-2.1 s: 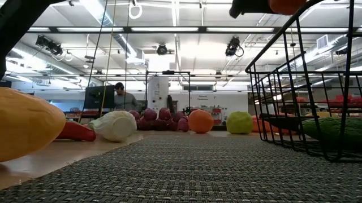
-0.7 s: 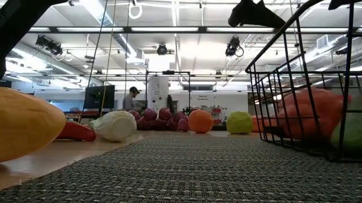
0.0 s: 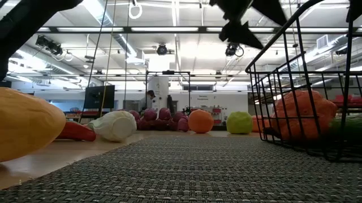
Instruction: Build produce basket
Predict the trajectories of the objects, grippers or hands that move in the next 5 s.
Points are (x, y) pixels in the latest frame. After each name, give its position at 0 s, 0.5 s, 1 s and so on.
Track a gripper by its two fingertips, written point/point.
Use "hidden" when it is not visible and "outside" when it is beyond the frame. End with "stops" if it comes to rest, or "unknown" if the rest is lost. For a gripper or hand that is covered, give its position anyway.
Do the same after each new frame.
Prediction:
red-orange bell pepper: (303, 116) (303, 116) (304, 116) (310, 116) (318, 116) (318, 116) (318, 116) (318, 116) (310, 116) (305, 116) (305, 116)
green cucumber: (347, 131) (347, 129) (348, 128) (352, 128) (357, 129) (357, 129) (357, 129) (357, 129) (352, 128) (348, 127) (348, 127)
robot's left gripper: (262, 49)/(286, 27) (245, 76)/(260, 67) (246, 85)/(259, 79) (243, 87)/(255, 81) (232, 86)/(242, 84) (199, 71)/(214, 48) (202, 68)/(216, 42) (177, 72)/(185, 50) (177, 74)/(184, 56) (179, 75)/(185, 57) (178, 77)/(184, 60)
robot's right gripper: outside/(358, 18) outside/(358, 15) outside/(360, 15) outside/(359, 20) (331, 3)/(354, 24) (336, 15)/outside (340, 31)/(353, 47) (291, 67)/(301, 76) (279, 75)/(293, 81) (285, 47)/(304, 59) (304, 95)/(326, 96)

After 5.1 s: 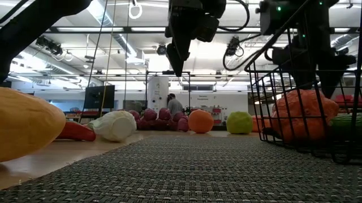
red-orange bell pepper: (305, 116) (304, 116) (303, 116) (308, 116) (308, 116) (308, 116) (318, 115) (321, 116) stops
yellow lemon: hidden hidden hidden hidden (291, 32) (338, 12) hidden hidden hidden hidden hidden
robot's left gripper: (178, 77)/(183, 60) (182, 78)/(186, 63) (181, 77)/(188, 62) (202, 74)/(222, 56) (204, 13)/outside outside outside outside (191, 10)/outside (162, 1)/outside (146, 3)/outside
robot's right gripper: (311, 101)/(333, 101) (318, 121)/(342, 120) (320, 130)/(338, 131) (298, 97)/(311, 105) (290, 25)/(299, 42) outside outside (268, 21)/(296, 43) (243, 52)/(264, 65) (241, 94)/(261, 100) (235, 115)/(253, 119)

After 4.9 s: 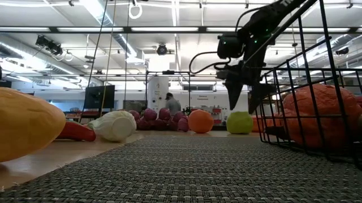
red-orange bell pepper: (321, 116) (321, 116) (321, 116) (321, 116) (321, 116) (321, 116) (321, 116) (314, 116) (304, 116) stops
light green pear: (240, 123) (236, 123) (235, 122) (238, 105) (256, 49) (318, 17) (352, 44) (355, 85) (355, 114) stops
robot's left gripper: (149, 1)/outside (141, 6)/outside (139, 3)/outside (141, 9)/outside (148, 13)/outside (151, 11)/outside (147, 9)/outside (110, 32)/(115, 7) (95, 68)/(87, 52) (62, 104)/(29, 99) (44, 127)/(13, 123)
robot's right gripper: (234, 111)/(252, 116) (231, 120)/(249, 123) (228, 120)/(245, 123) (236, 109)/(250, 114) (249, 35)/(263, 52) outside/(350, 9) outside outside outside outside outside/(325, 11)

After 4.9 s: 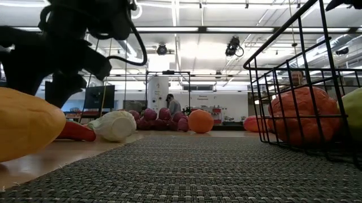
red chili pepper: (67, 131) (67, 131) (66, 112) (116, 46) hidden hidden hidden hidden hidden hidden hidden
robot's left gripper: (47, 121)/(17, 115) (46, 132)/(29, 129) (41, 126)/(38, 125) (103, 53)/(105, 45) outside outside outside outside outside outside outside
robot's right gripper: outside/(333, 7) outside/(304, 23) outside/(305, 23) outside outside outside/(225, 3) outside/(197, 9) outside/(194, 0) outside outside outside

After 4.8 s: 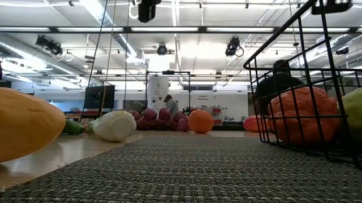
robot's left gripper: outside (179, 7)/outside (166, 0)/outside outside (112, 15)/outside (84, 42)/(45, 13) (95, 46)/(66, 23) (112, 32)/outside (136, 11)/outside (140, 16)/outside (145, 18)/outside

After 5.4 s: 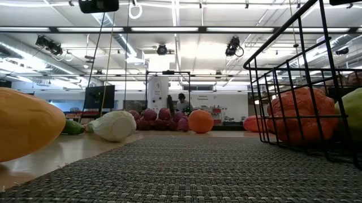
yellow-orange mango: (23, 124) (23, 124) (23, 124) (23, 124) (23, 124) (23, 124) (21, 124) (15, 124) (10, 124) stops
robot's left gripper: (114, 3)/outside outside outside (32, 1)/outside (37, 48)/outside (40, 90)/(7, 43) (21, 89)/outside (27, 94)/outside outside (4, 131)/outside (28, 128)/(44, 111)

